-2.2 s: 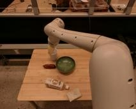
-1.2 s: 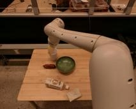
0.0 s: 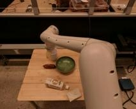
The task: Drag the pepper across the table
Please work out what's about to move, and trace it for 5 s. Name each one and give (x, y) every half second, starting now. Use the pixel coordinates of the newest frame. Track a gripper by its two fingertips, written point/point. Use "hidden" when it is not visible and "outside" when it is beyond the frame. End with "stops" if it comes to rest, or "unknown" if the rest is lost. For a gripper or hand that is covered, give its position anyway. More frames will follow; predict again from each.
robot's right gripper: (53, 47)/(48, 59) (50, 50)/(47, 62) (48, 49)/(45, 62) (45, 48)/(42, 59) (42, 53)/(40, 64) (41, 55)/(39, 66) (42, 57)/(42, 68) (48, 57)/(46, 68) (48, 58)/(47, 69) (48, 59)/(47, 70) (49, 60)/(47, 72)

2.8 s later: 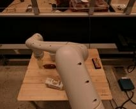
robot's right gripper: (42, 57)/(41, 68) (46, 57)/(44, 68) (49, 58)/(47, 69) (48, 58)/(46, 69) (49, 59)/(47, 71) (50, 60)/(49, 72) (52, 59)/(51, 71) (52, 59)/(51, 71) (51, 58)/(51, 70) (50, 57)/(50, 69) (51, 58)/(50, 69)

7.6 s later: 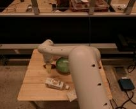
dark red pepper: (50, 67) (50, 67) (49, 67) (49, 67) (48, 68) (47, 69) (45, 73) (48, 74) (44, 78) (40, 81) (38, 84)
robot's right gripper: (49, 62)/(49, 73) (52, 63)/(51, 73) (50, 63)/(49, 73) (50, 66)/(49, 70) (49, 68)/(49, 68) (47, 71)/(47, 71) (45, 74)/(45, 74) (49, 75)/(49, 76) (44, 79)/(44, 80) (40, 82)/(41, 83) (40, 87)/(40, 89)

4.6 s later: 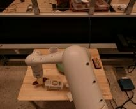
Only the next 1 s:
dark red pepper: (40, 81) (38, 84) (36, 87)
robot's right gripper: (40, 82)/(40, 83) (41, 86)/(41, 90) (37, 87)/(37, 91)

